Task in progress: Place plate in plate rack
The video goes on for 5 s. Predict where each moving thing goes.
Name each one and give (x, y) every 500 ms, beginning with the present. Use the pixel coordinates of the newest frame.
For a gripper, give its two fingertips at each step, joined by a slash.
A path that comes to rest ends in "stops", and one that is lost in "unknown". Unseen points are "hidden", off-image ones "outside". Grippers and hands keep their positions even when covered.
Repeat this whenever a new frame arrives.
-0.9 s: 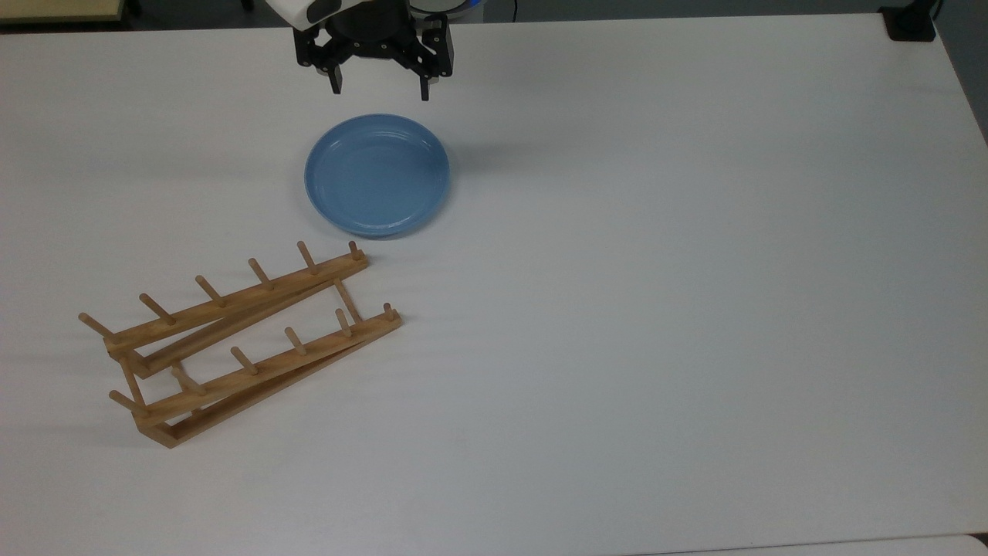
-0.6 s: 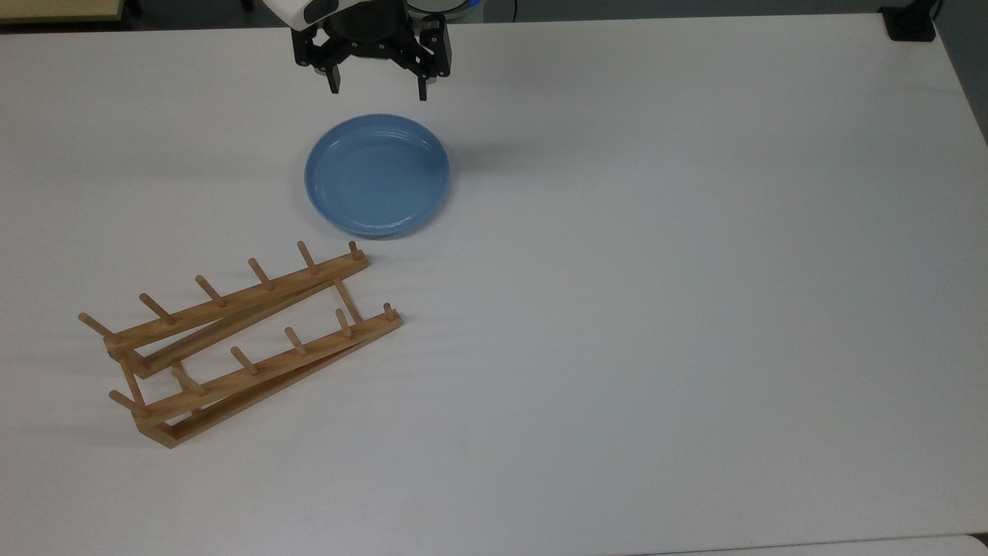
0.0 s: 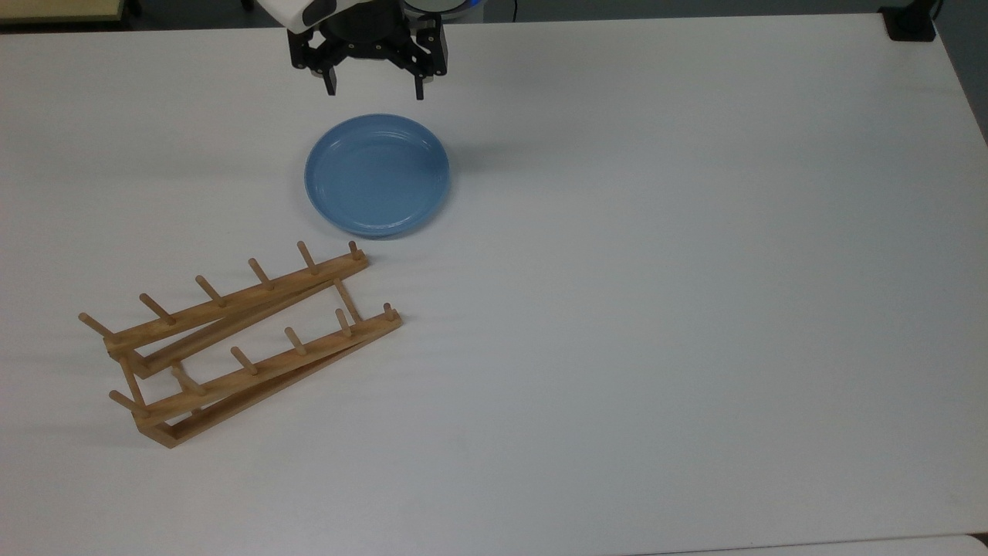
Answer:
blue plate: (377, 176) (377, 176) (377, 176) (377, 176) (377, 176) (379, 175) (380, 173) (380, 171) (387, 162) (382, 148) (303, 145)
gripper: (336, 89)/(417, 93) (293, 132)/(368, 132) (264, 164)/(331, 157) (283, 185)/(336, 175) (296, 191)/(334, 181) (309, 189)/(325, 185) (310, 188)/(319, 185) (312, 187)/(316, 185) (305, 172)/(308, 171) (305, 150)/(309, 149) (200, 106)/(206, 106)

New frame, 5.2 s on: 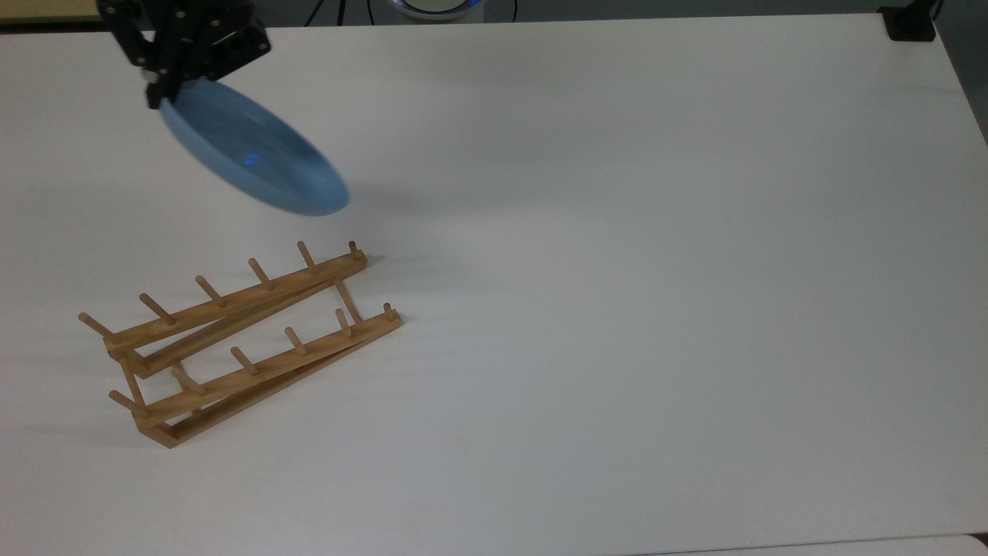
blue plate: (253, 147) (146, 167) (50, 196) (23, 254) (59, 292) (91, 316) (110, 334) (117, 341) stops
gripper: (153, 101)/(159, 102) (34, 94)/(40, 97) outside outside outside (7, 253)/(13, 256) (25, 267)/(54, 280) (19, 255)/(88, 291) (211, 273)/(295, 316) (395, 225)/(474, 254) (400, 117)/(484, 129)

